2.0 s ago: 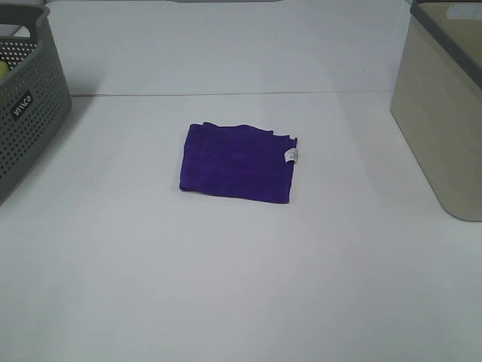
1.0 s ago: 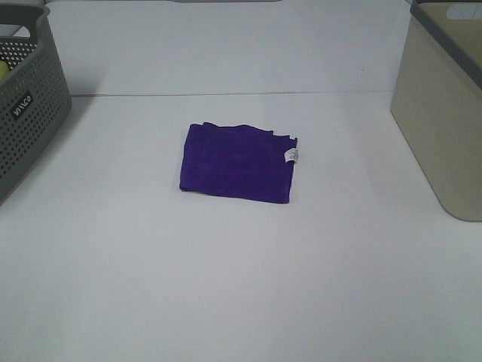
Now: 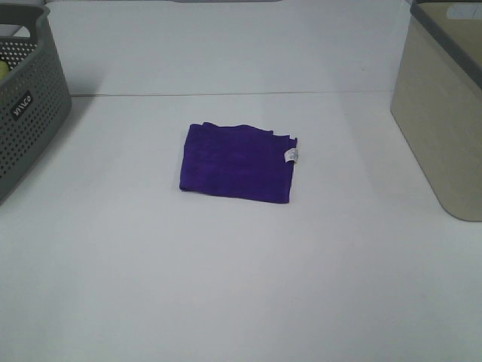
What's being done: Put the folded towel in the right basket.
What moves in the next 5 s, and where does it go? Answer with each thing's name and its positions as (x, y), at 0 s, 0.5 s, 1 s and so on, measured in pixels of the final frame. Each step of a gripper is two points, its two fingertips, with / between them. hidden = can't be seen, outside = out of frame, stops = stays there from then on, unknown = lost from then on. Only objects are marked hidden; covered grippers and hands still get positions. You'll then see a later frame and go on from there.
black robot gripper: outside outside outside outside outside outside outside (315, 75)/(375, 99) (279, 122)/(331, 143) (267, 146)/(315, 164) (240, 145)/(288, 163)

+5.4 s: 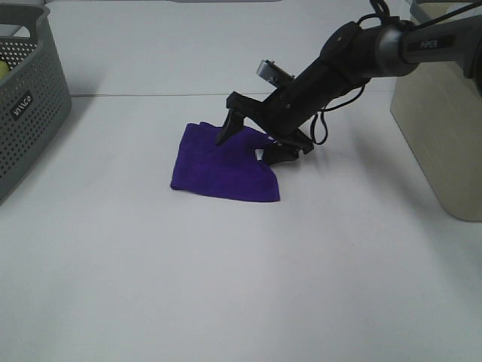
folded purple towel: (227, 162) (205, 162) (201, 166) (248, 90) (295, 14) (438, 12) (477, 48) hidden hidden hidden hidden
black robot gripper: (218, 144)/(265, 161) (219, 157)/(238, 163) (225, 165)/(230, 166) outside outside outside outside outside outside outside outside

